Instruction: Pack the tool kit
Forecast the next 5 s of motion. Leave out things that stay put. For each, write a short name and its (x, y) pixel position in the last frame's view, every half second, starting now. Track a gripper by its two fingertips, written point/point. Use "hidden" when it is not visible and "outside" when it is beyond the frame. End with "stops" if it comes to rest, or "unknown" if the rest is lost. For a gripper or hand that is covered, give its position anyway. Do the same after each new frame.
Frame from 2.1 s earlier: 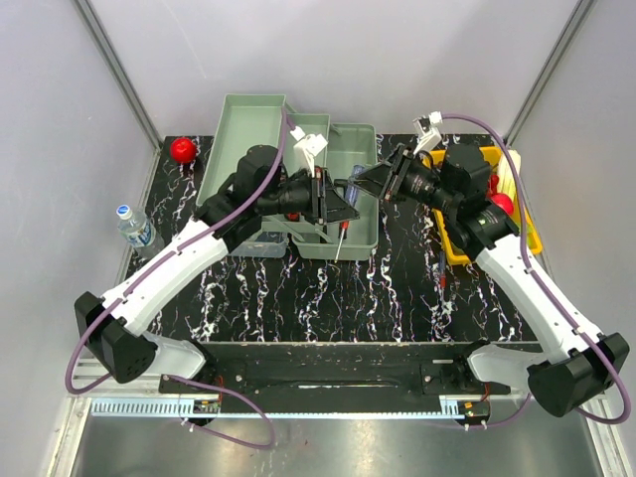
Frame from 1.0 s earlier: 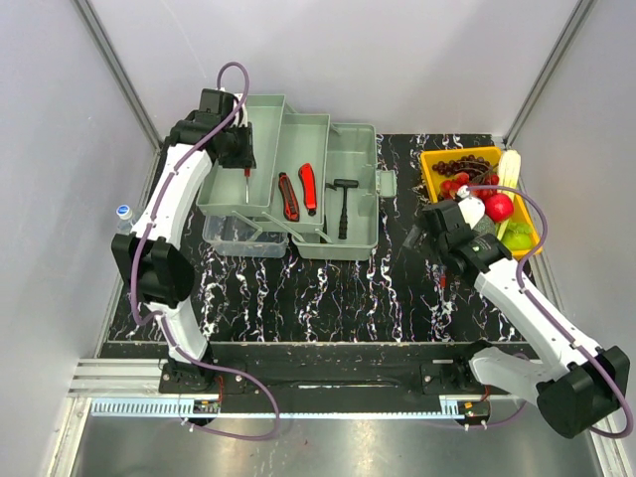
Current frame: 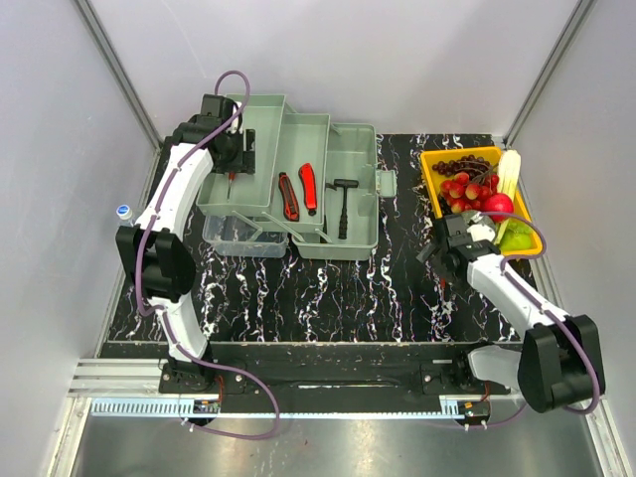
blue-handled screwdriver with red collar: (234, 163) (225, 165) (218, 166) (218, 166) (218, 166) hidden (218, 166) hidden hidden hidden (218, 166)
blue-handled screwdriver with red collar: (442, 274) (440, 273) (438, 272) (418, 235) (405, 179) (374, 167) (347, 158) (298, 145) (257, 139) (255, 153) (249, 156)
robot's left gripper: (224, 171)/(250, 171) (220, 142)/(254, 140) (223, 134)/(254, 131) (238, 158)/(264, 156) (288, 182)/(308, 182) (352, 187)/(362, 192) (362, 197)/(363, 198) (327, 178)/(327, 178) (250, 166)/(250, 166) (246, 179)/(260, 179) (222, 156)/(252, 152)
robot's right gripper: (428, 262)/(454, 283) (430, 274)/(451, 290) (435, 278)/(435, 278) (414, 245)/(414, 245) (399, 191)/(399, 191) (365, 180)/(365, 180) (357, 173)/(357, 173) (363, 169)/(378, 177) (370, 186)/(391, 197) (373, 193)/(395, 206) (374, 196)/(397, 209)

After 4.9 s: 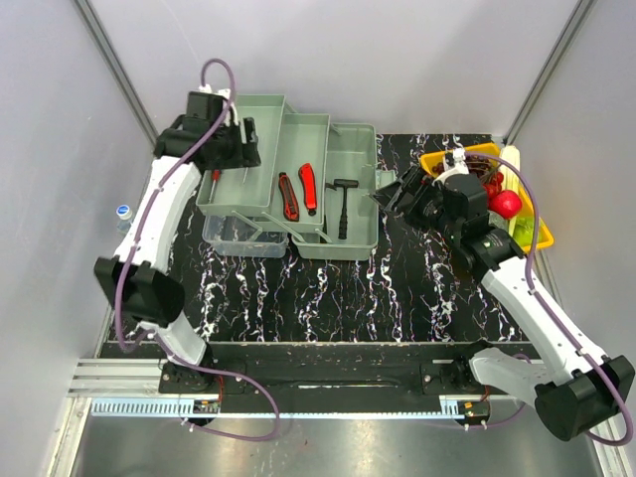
blue-handled screwdriver with red collar: (218, 166) (218, 166) (218, 166) (218, 166) (218, 166) (219, 166) (226, 166) (237, 163) (251, 164) hidden hidden
blue-handled screwdriver with red collar: (249, 156) (249, 156) (249, 156) (249, 156) (249, 156) (251, 156) (258, 155) (269, 152) (283, 152) (292, 157) hidden
robot's left gripper: (230, 163)/(258, 161) (160, 160)/(182, 144) (189, 183)/(200, 175) (208, 197)/(218, 190) (215, 200)/(222, 197) (215, 201)/(217, 201) (207, 196)/(209, 195) (204, 182)/(206, 182) (213, 167)/(215, 167) (235, 151)/(237, 151) (265, 145)/(270, 146)
robot's right gripper: (374, 195)/(397, 208) (373, 204)/(396, 219) (375, 210)/(397, 228) (384, 214)/(404, 235) (385, 220)/(406, 240) (380, 225)/(394, 238) (389, 223)/(402, 236) (377, 222)/(389, 232) (372, 221)/(383, 233) stops

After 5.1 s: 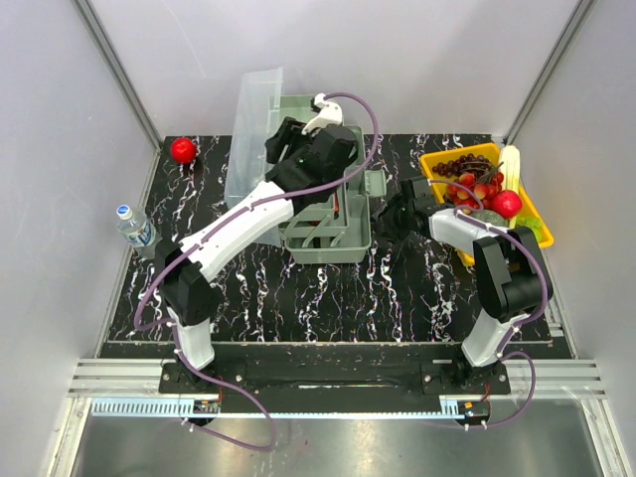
blue-handled screwdriver with red collar: hidden (226, 169) (198, 171) (198, 172) (198, 172) (198, 172) (198, 172) (203, 171) (219, 167) (235, 167) (247, 168)
blue-handled screwdriver with red collar: hidden (248, 164) (214, 162) (215, 159) (214, 159) (210, 159) (210, 159) (215, 158) (231, 154) (245, 154) (258, 155)
green toolbox with clear lid: (298, 174) (280, 180) (271, 185) (271, 185) (271, 185) (271, 185) (271, 185) (272, 184) (273, 181) (277, 179) (282, 177)
robot's left gripper: (267, 143)/(289, 147) (287, 144)/(317, 148) (198, 140)/(233, 130) (149, 154)/(182, 137) (171, 184)/(187, 173) (180, 185)/(195, 176) (202, 198)/(203, 197) (197, 195)/(199, 195) (191, 177)/(193, 177) (197, 158)/(200, 158) (216, 142)/(219, 142)
robot's right gripper: (368, 221)/(379, 235) (366, 220)/(377, 233) (358, 221)/(374, 238) (359, 219)/(378, 233) (366, 205)/(384, 217) (366, 204)/(385, 217) (366, 204)/(384, 218) (367, 208)/(384, 223) (371, 218)/(388, 233) (362, 221)/(378, 235) (357, 223)/(372, 238)

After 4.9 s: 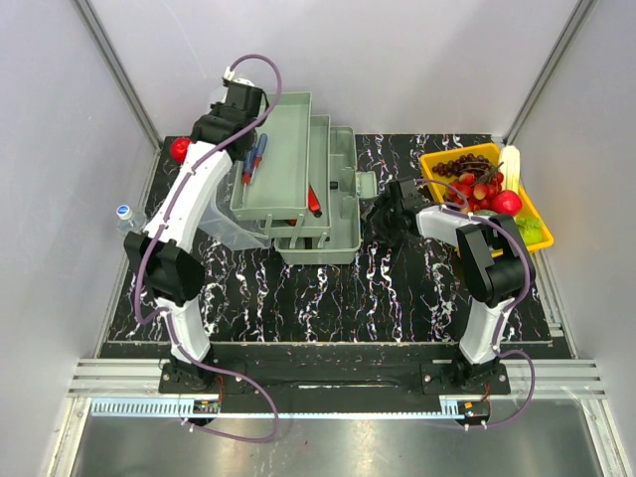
blue-handled screwdriver with red collar: (247, 168) hidden hidden (268, 177) (270, 179) (269, 184) hidden hidden (265, 186) stops
blue-handled screwdriver with red collar: (258, 155) hidden hidden (278, 167) (280, 169) hidden hidden hidden hidden hidden hidden
green toolbox with clear lid: (281, 177) (287, 174) (293, 175) (295, 178) (294, 180) (292, 185) stops
robot's left gripper: (214, 143)/(217, 143) (245, 135)/(247, 137) (274, 140)/(276, 142) (287, 142)/(289, 144) (299, 144)/(301, 146) (312, 143)/(323, 151) (341, 152)/(364, 161) (295, 115)/(334, 120) (248, 138)/(284, 135) (244, 180)/(276, 175) (244, 191)/(273, 184)
robot's right gripper: (357, 223)/(372, 238) (356, 220)/(369, 236) (354, 214)/(366, 230) (350, 209)/(362, 224) (349, 207)/(357, 223) (344, 207)/(352, 223) (333, 215)/(342, 230) (350, 230)/(362, 244) (372, 224)/(377, 229) (360, 215)/(367, 224) (352, 197)/(357, 207)

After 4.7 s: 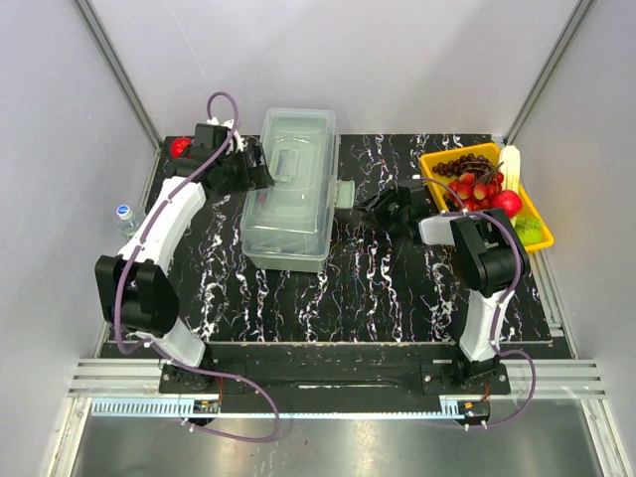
robot's right gripper: (356, 207)/(362, 217) (349, 191)/(353, 201) (345, 190)/(346, 200) (340, 179)/(339, 195) (335, 183)/(335, 198) (334, 180)/(339, 194) (335, 182)/(342, 194) (335, 185)/(343, 196) (335, 187)/(343, 196) (335, 189)/(342, 197) (334, 180)/(343, 190)

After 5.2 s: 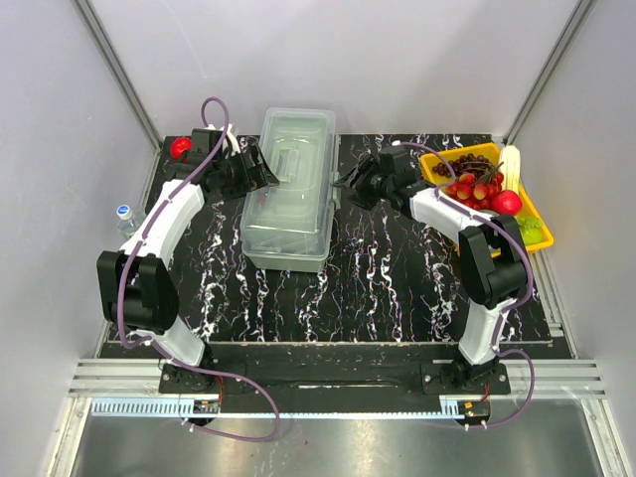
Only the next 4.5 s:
robot's left gripper: (251, 194)/(277, 184) (251, 194)/(277, 184) (251, 194)/(277, 184) (251, 194)/(277, 184) (254, 195)/(278, 185) (258, 195)/(278, 184) (259, 193)/(279, 182) (245, 192)/(272, 180) (191, 201)/(225, 188) (160, 238)/(198, 223)
robot's right gripper: (335, 185)/(347, 198) (337, 188)/(349, 201) (344, 186)/(354, 198) (351, 194)/(356, 200) (343, 195)/(348, 199) (339, 195)/(343, 199) (338, 198)/(342, 201) (374, 191)/(392, 204) (418, 180)/(449, 196) (492, 215)/(524, 240)

